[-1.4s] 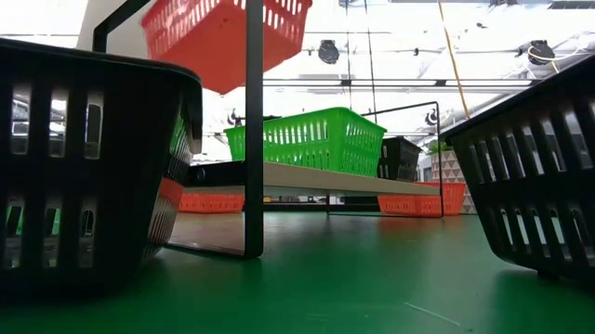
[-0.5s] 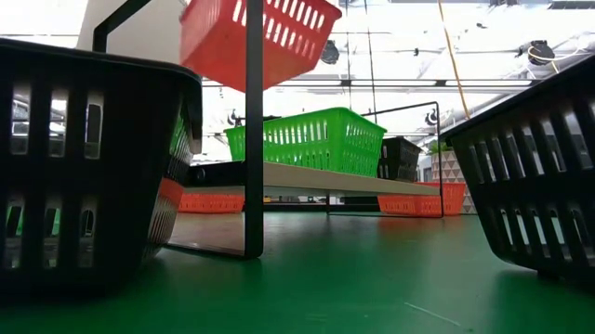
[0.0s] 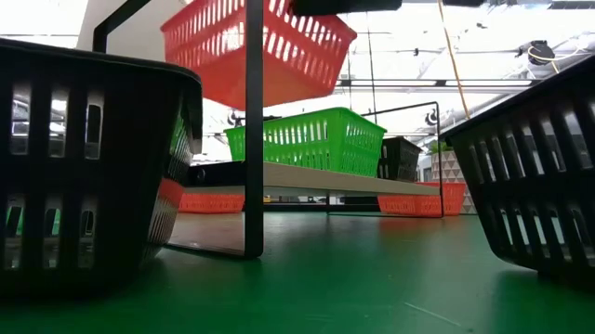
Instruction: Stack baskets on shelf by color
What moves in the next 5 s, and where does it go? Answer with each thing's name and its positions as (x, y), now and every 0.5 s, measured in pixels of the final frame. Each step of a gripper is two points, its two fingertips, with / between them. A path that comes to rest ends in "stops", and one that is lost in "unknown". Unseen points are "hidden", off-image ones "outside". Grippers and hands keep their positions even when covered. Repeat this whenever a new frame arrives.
red plastic basket: (258, 50) (260, 65) (262, 80) (264, 95) (267, 103) (270, 112) (268, 115) (266, 117) stops
green plastic basket: (308, 145) (313, 146) (318, 147) (324, 148) stops
robot's right gripper: (300, 13)/(300, 13) (312, 37)/(311, 37) (330, 57)/(329, 57) (322, 75)/(318, 74) (316, 98)/(311, 97) (316, 94)/(311, 93) (315, 83)/(297, 78) outside (373, 58)/(368, 59) (359, 112)/(359, 112) (353, 107)/(353, 107)

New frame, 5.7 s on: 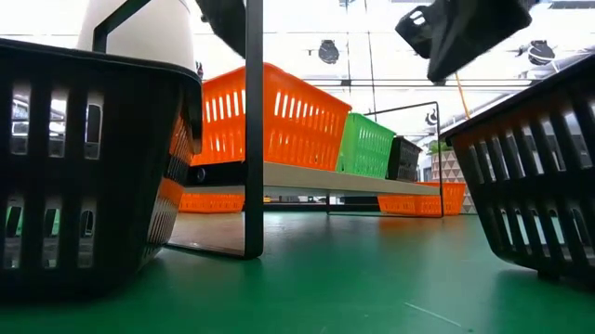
robot's left gripper: (255, 67)/(257, 68) (274, 141)/(276, 143) (297, 151)/(299, 154) (309, 147)/(311, 150) (313, 137)/(315, 140) (270, 124)/(272, 124) (266, 138)/(268, 137) (247, 89)/(246, 86) (210, 74)/(210, 72) stops
robot's right gripper: (433, 78)/(433, 78) (438, 145)/(438, 145) (414, 155)/(414, 155) (412, 155)/(412, 155) (411, 155)/(411, 155) (410, 153)/(410, 153) (411, 125)/(411, 125) (444, 87)/(443, 88) (578, 33)/(568, 46) outside outside

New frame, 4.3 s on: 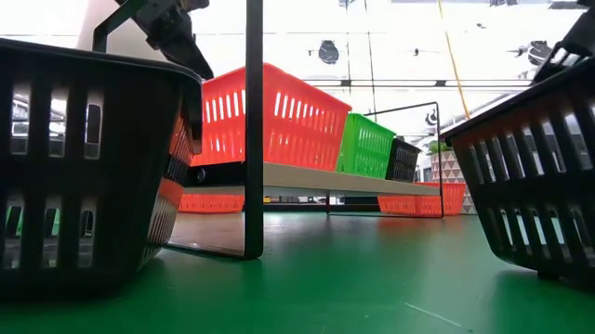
black plastic basket: (550, 173) (543, 170) (535, 167) (490, 128) (409, 40) (359, 44) (351, 86) (365, 114) (373, 123) stops
robot's right gripper: outside outside outside outside (461, 8)/(461, 8) (402, 33)/(402, 33) (387, 85)/(387, 86) (393, 99)/(393, 100) (395, 113)/(395, 114) (395, 115)/(396, 118) (394, 119)/(395, 122)

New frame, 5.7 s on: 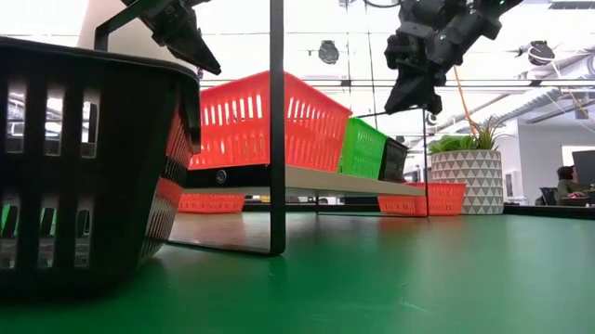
green plastic basket: hidden hidden hidden hidden hidden hidden (591, 182) (591, 182) (521, 135) (434, 77) (346, 19)
robot's left gripper: (219, 72)/(218, 69) (219, 72)/(218, 69) (222, 69)/(221, 66) (224, 55)/(222, 48) (225, 32)/(223, 21) (238, 61)/(237, 54) (239, 61)/(237, 55) (238, 62)/(236, 56) (239, 61)/(237, 55) (221, 63)/(217, 59) (185, 63)/(183, 58)
robot's right gripper: (387, 106)/(388, 109) (416, 75)/(416, 78) (547, 46)/(545, 52) outside outside outside outside outside outside outside outside

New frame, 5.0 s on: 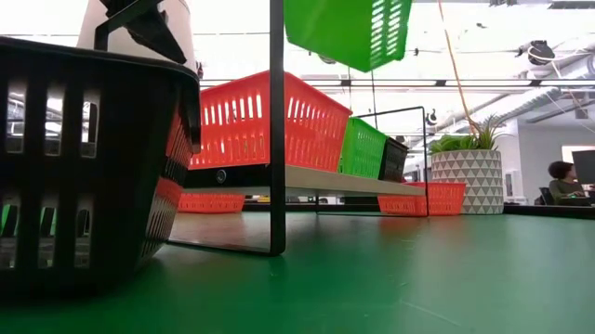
green plastic basket: (346, 19) (298, 23) (295, 42) (313, 68) (321, 81) (325, 88) (329, 95) (332, 100) (332, 101) (333, 102) (311, 81)
green plastic basket: (323, 148) (323, 148) (323, 148) (323, 148) (325, 148) (329, 148) (333, 148) (335, 148) (336, 148) (337, 148) (341, 147)
robot's right gripper: outside outside (293, 17)/(294, 17) (307, 40)/(308, 40) (316, 68)/(318, 69) (317, 85)/(320, 87) (323, 69)/(326, 71) (340, 44)/(341, 49) (350, 49)/(351, 55) (363, 79)/(364, 83) (366, 90)/(366, 90)

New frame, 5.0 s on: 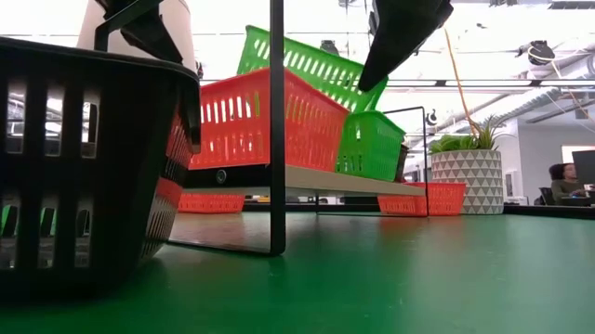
green plastic basket: (311, 81) (319, 76) (324, 95) (335, 102) (343, 107) (341, 106) (344, 113) (351, 142) (348, 142) (335, 141) (318, 141)
green plastic basket: (341, 147) (341, 147) (341, 147) (344, 147) (346, 147) (348, 147) (348, 147) (351, 148) (348, 147) (335, 146) (318, 146)
robot's left gripper: (182, 67)/(182, 63) (182, 66)/(182, 62) (182, 66)/(182, 63) (182, 66)/(182, 63) (188, 61)/(188, 57) (189, 60)/(189, 56) (189, 60)/(189, 56) (189, 60)/(189, 57) (191, 58)/(191, 54) stops
robot's right gripper: (366, 90)/(366, 90) (364, 73)/(364, 74) (366, 90)/(367, 91) (378, 94)/(378, 96) (383, 96)/(384, 97) (383, 96)/(383, 97) (389, 94)/(389, 95) (389, 64)/(391, 75) (450, 99)/(449, 101) (394, 126)/(394, 126) (370, 114)/(370, 114)

